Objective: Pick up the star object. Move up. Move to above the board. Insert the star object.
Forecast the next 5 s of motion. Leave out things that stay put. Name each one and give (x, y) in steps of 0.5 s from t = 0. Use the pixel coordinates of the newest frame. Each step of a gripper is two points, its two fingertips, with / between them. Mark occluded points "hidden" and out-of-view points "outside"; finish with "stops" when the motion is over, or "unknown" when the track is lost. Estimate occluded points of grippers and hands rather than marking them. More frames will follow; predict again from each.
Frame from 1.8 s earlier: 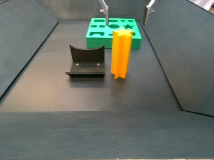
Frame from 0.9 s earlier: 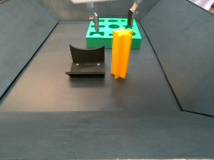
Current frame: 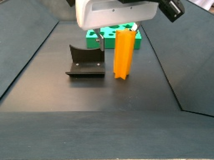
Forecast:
orange star peg: (124, 54) (124, 54) (124, 54) (125, 54) (125, 54) (125, 50) (126, 38) (127, 24) (127, 14) hidden hidden
gripper: (104, 49)/(128, 43) (106, 50)/(131, 45) (111, 52)/(135, 47) (118, 52)/(129, 49) (117, 51)/(128, 49) (117, 50)/(127, 48) (117, 37)/(129, 34) (117, 20)/(129, 16) outside outside outside

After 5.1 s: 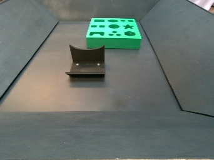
orange star peg: hidden hidden hidden hidden hidden (119, 1) (122, 3) (125, 5) (127, 7) (128, 10) (130, 10)
gripper: outside outside outside outside outside outside outside outside (124, 3)/(132, 4) (126, 4)/(133, 5) (128, 5)/(136, 6)

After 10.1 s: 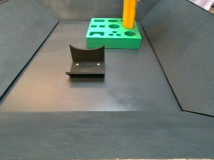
orange star peg: (129, 11) (130, 12) (131, 14) (130, 14) (129, 15) (129, 17) (128, 18) (127, 18) (126, 19) (127, 19) (129, 19)
green board with shaped holes: (114, 33) (114, 33) (114, 33) (114, 34) (113, 34) (113, 33) (112, 33) (111, 33) (109, 33) (111, 33) (113, 33)
gripper: (127, 7)/(135, 8) (128, 9)/(135, 10) (128, 11)/(136, 13) (127, 11)/(135, 13) (126, 14)/(133, 16) (126, 17)/(133, 19) (126, 17)/(133, 19) (126, 17)/(133, 19) (124, 17)/(130, 19) (125, 17)/(131, 19) (127, 17)/(135, 19)

